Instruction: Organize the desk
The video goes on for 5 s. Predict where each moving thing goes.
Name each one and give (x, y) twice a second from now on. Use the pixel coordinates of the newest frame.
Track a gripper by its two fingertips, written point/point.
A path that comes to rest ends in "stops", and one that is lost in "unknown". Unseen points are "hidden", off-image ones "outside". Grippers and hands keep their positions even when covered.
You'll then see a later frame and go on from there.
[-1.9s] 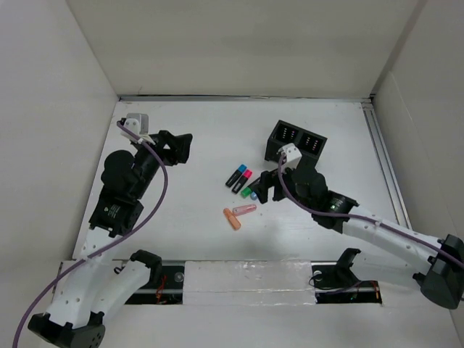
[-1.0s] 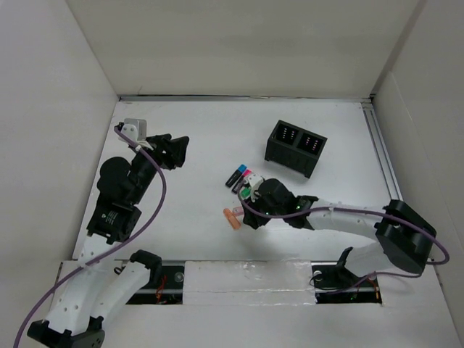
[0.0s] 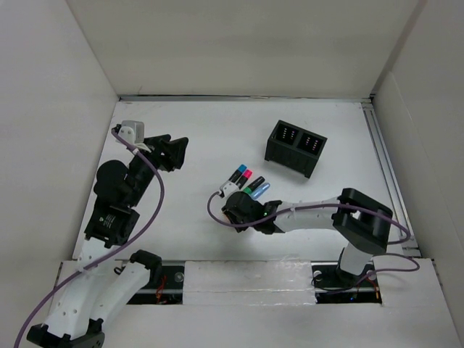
orange translucent highlighter: (231, 220) (240, 167) hidden hidden hidden hidden hidden hidden hidden hidden hidden
robot's right gripper: (232, 223)/(237, 219) (231, 189)/(236, 185) (299, 130)/(305, 132) (294, 135)/(300, 136) (286, 132)/(292, 133) (280, 135)/(280, 135) (246, 205)/(259, 200) (236, 216)/(254, 209) (229, 203)/(245, 197) (239, 208)/(244, 206) (245, 179)/(251, 178)

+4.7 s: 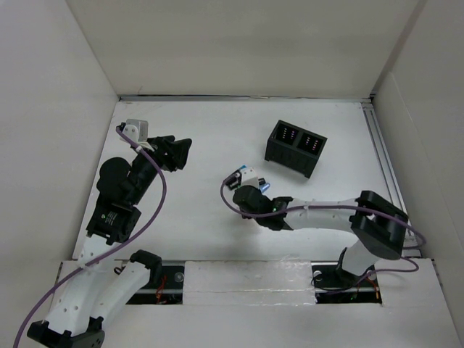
light blue translucent highlighter: (260, 191) (260, 191) (260, 191) (260, 191) (260, 191) hidden hidden hidden (273, 146) hidden hidden
robot's right gripper: (242, 204)/(248, 202) (262, 142)/(268, 142) (284, 116)/(290, 116) (284, 120)/(293, 121) (272, 142)/(272, 142) (248, 192)/(268, 186) (248, 193)/(266, 189) (261, 192)/(267, 191) (267, 176)/(273, 176) (278, 129)/(284, 130) (282, 131)/(288, 131)

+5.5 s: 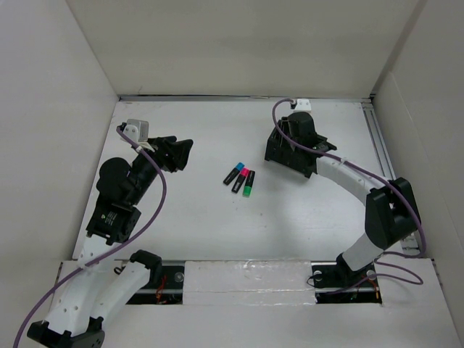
robot's right gripper: (281, 135)/(289, 135) (285, 136)/(293, 137) (247, 176)/(259, 172) (243, 184)/(256, 180) (247, 180)/(253, 179) (258, 161)/(265, 160) (304, 134)/(311, 136) (311, 130)/(318, 132) (306, 133)/(315, 135) (301, 133)/(302, 133) (236, 178)/(251, 173)

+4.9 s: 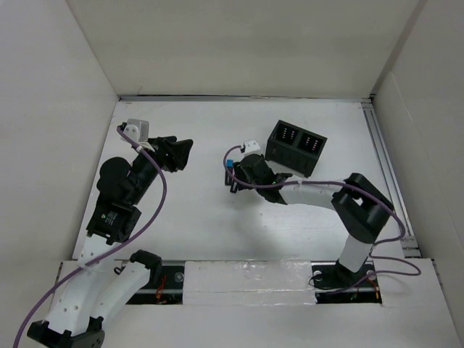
black marker with pink cap: (236, 180) (237, 180) (240, 181) (241, 182) hidden hidden hidden hidden (311, 148) (311, 148) hidden
black marker with blue cap: (229, 172) (229, 172) (229, 172) (229, 172) (229, 172) (229, 172) (229, 172) (229, 172) (229, 172) (238, 167) (291, 124)
robot's right gripper: (239, 177)/(254, 172) (235, 171)/(247, 168) (235, 176)/(245, 173) (241, 177)/(246, 176) (289, 127)/(295, 128) (319, 129)/(325, 131) (308, 130)/(321, 134) (275, 136)/(277, 136) (222, 171)/(238, 165) (228, 169)/(234, 167) (289, 119)/(296, 120)

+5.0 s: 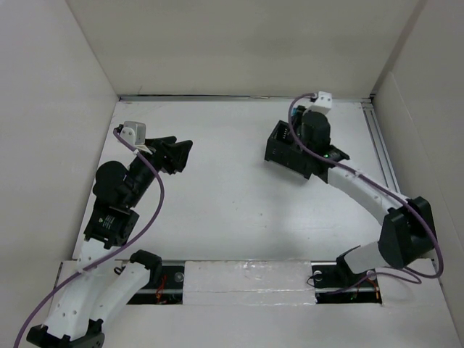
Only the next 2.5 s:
black marker with blue cap: (295, 121) hidden hidden hidden (304, 145) (304, 145)
robot's left gripper: (176, 137)/(191, 140) (177, 137)/(191, 140) (176, 136)/(191, 140) (169, 135)/(196, 141) (149, 137)/(178, 139) (145, 138)/(174, 138)
robot's right gripper: (290, 119)/(296, 120) (312, 126)/(319, 128) (301, 128)/(318, 132) (261, 143)/(287, 140) (262, 182)/(281, 165) (245, 203)/(256, 178)

